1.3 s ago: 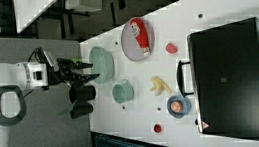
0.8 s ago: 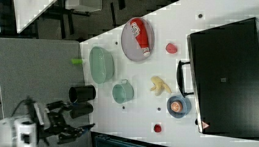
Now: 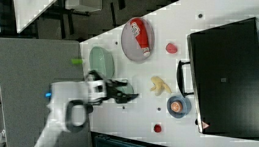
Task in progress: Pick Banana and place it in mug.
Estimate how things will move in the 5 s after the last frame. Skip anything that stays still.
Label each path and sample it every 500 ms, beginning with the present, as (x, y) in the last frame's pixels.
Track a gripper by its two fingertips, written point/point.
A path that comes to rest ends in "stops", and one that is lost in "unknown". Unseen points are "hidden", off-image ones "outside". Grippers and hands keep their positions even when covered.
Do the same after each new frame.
yellow peeled toy banana: (160, 85) (160, 85) (159, 85) (158, 83) (150, 83) (129, 87) (108, 91) (95, 95) (103, 97) (110, 97) (116, 97)
black two-finger gripper: (127, 84)/(139, 95) (143, 84)/(154, 93) (155, 84)/(165, 90) (156, 85)/(162, 88) (150, 87)/(154, 88) (129, 91)/(133, 93) (108, 96)/(112, 98) (94, 99)/(100, 102) (101, 99)/(107, 103) (104, 95)/(110, 102) (103, 89)/(110, 99)

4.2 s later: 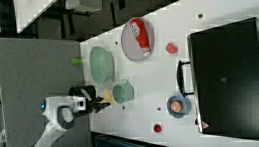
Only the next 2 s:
yellow peeled toy banana: (107, 97) (113, 97) (119, 97) stops
black two-finger gripper: (105, 99)/(110, 104) (104, 92)/(110, 101) (103, 86)/(110, 98) (93, 81)/(101, 99) (80, 77)/(88, 103)

